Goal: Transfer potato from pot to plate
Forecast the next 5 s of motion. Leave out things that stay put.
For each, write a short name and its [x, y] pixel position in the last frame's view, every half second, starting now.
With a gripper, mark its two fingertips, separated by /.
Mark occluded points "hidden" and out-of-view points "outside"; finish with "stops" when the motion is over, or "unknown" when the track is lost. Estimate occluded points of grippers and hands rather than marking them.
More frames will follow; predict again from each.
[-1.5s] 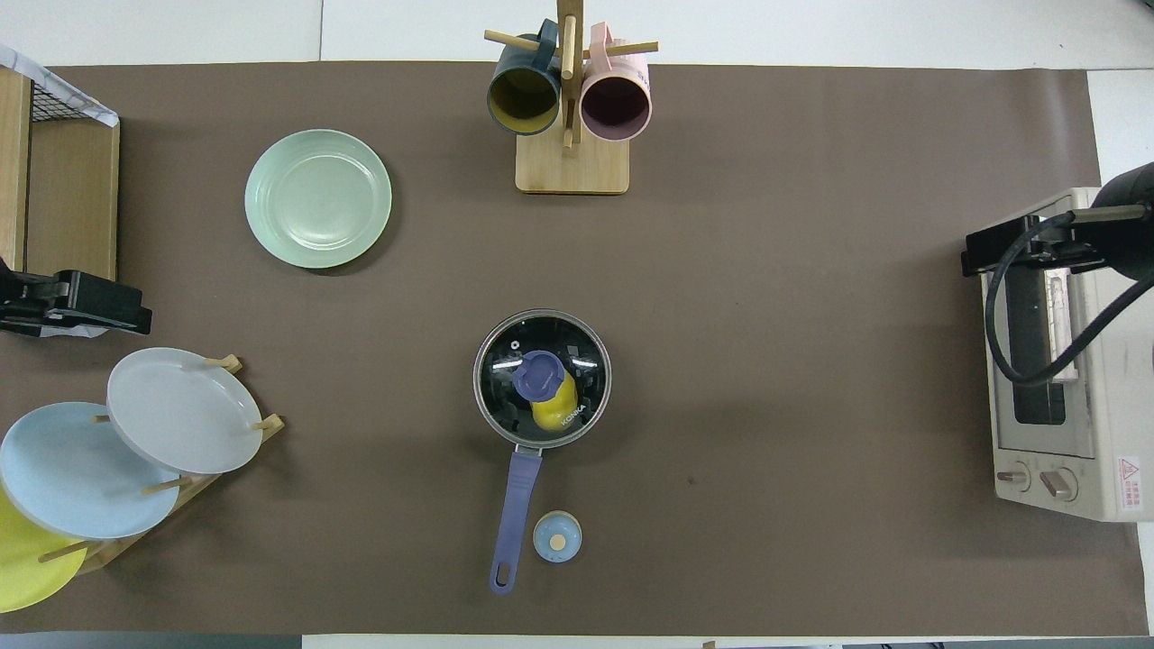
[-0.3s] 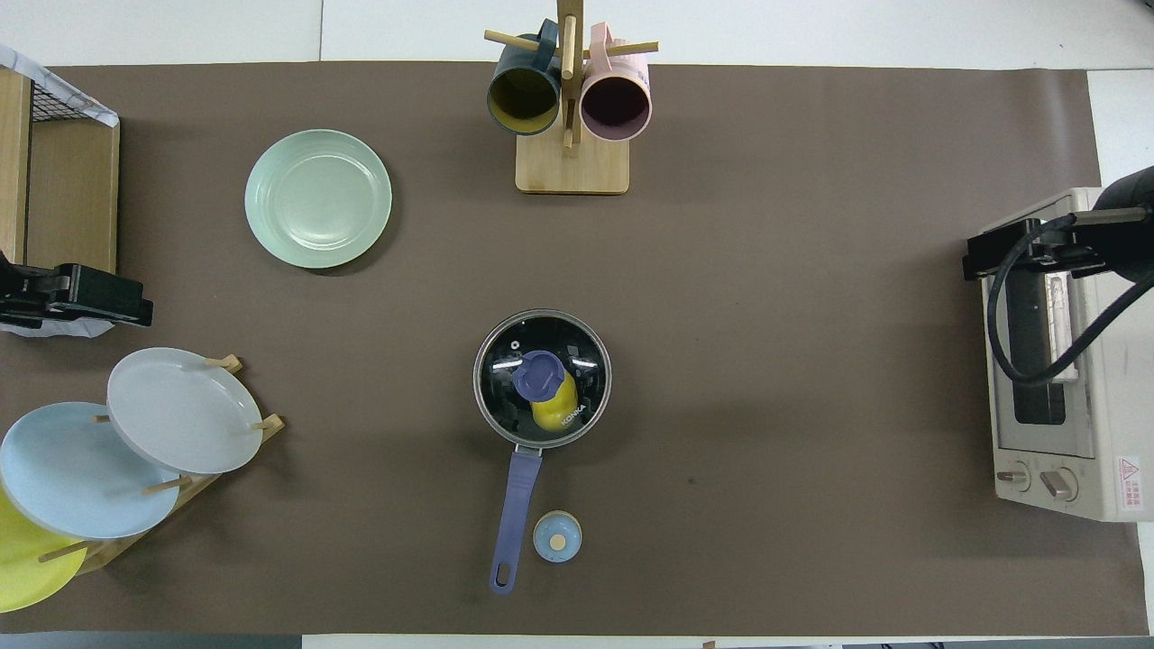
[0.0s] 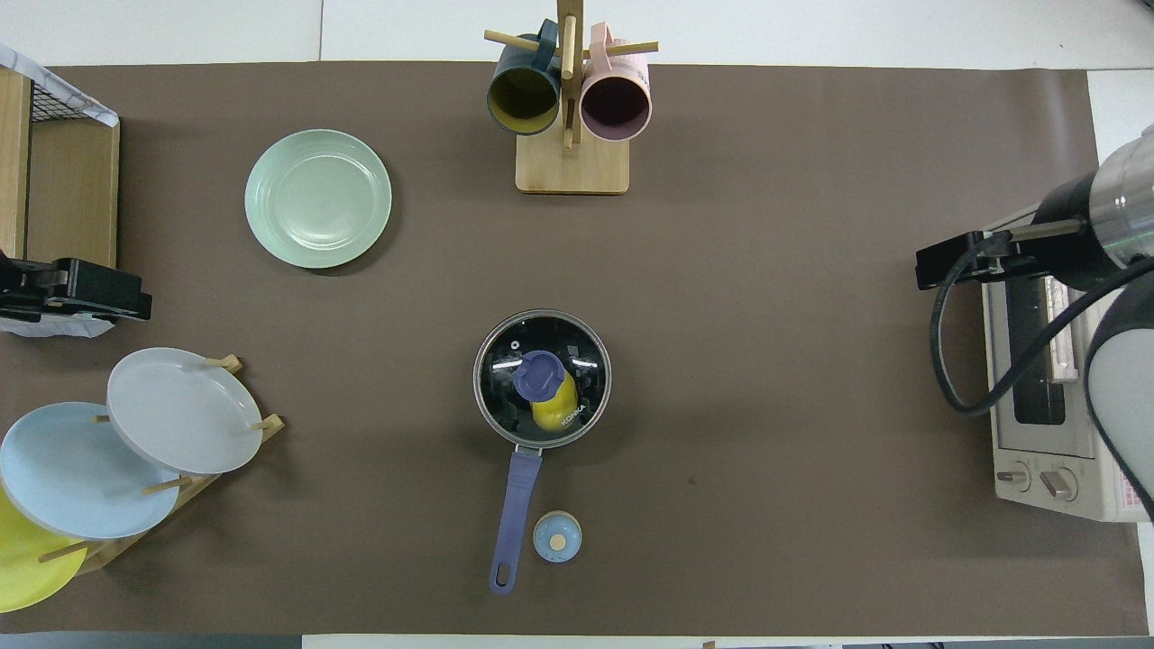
robot's left gripper: [139, 301]/[33, 304] [156, 262]/[54, 264] [170, 258]/[68, 258] [179, 281]/[77, 280] [196, 306]/[94, 304] [207, 311]/[105, 314] [206, 306]/[105, 316] [230, 329]/[131, 336] [234, 334]/[134, 341] [230, 331]/[131, 338] [241, 329]/[142, 335]
robot's right gripper: [988, 271]/[889, 284] [837, 312]/[739, 321] [662, 345]/[570, 347] [601, 343]/[515, 349] [573, 339]/[494, 349] [572, 337]/[499, 347] [574, 353]/[503, 364] [571, 364]/[500, 376] [567, 367]/[510, 377] [564, 363]/[516, 372] [593, 340]/[540, 351]

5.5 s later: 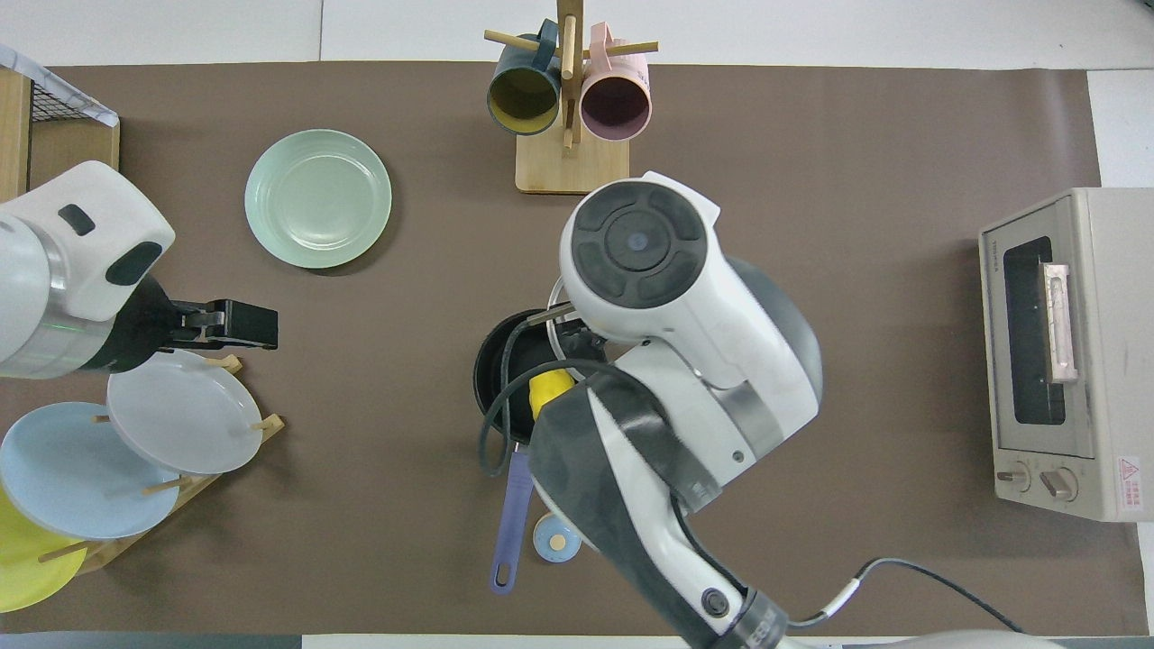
glass lid with blue knob: [620, 321] [821, 273] [826, 300] [830, 318] stops
yellow potato: [552, 397] [552, 397] [552, 397] [552, 397] [552, 397] [552, 394] [552, 389] [458, 321] [269, 212] [299, 193] [305, 192]
robot's left gripper: [355, 344]/[263, 353] [526, 365]/[450, 381] [565, 371]/[496, 390] [577, 375]/[513, 396] [576, 377]/[514, 398] [566, 381]/[525, 395] [565, 368]/[527, 382] [432, 265]/[384, 283] [274, 179]/[230, 193] [310, 172]/[272, 180] [318, 181]/[280, 188]
robot's right gripper: [759, 256]/[708, 274] [857, 254]/[811, 273] [854, 292]/[811, 309] [860, 303]/[818, 319] [865, 302]/[813, 321] [906, 267]/[837, 293] [991, 260]/[905, 284] [1072, 281]/[972, 298] [1089, 292]/[988, 303] [1115, 285]/[1011, 290] [1120, 281]/[1016, 285]

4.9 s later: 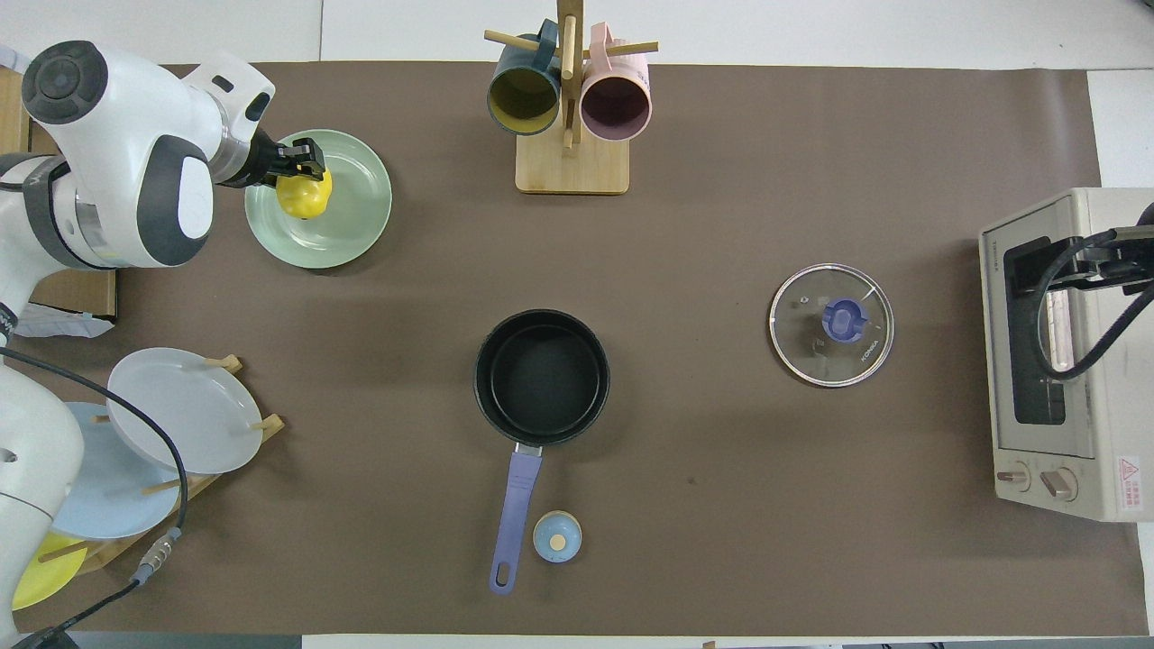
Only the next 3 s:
robot's left gripper: [316, 175]/[278, 182] [316, 180]/[264, 189] [200, 195]/[113, 211] [153, 302]/[52, 315] stops

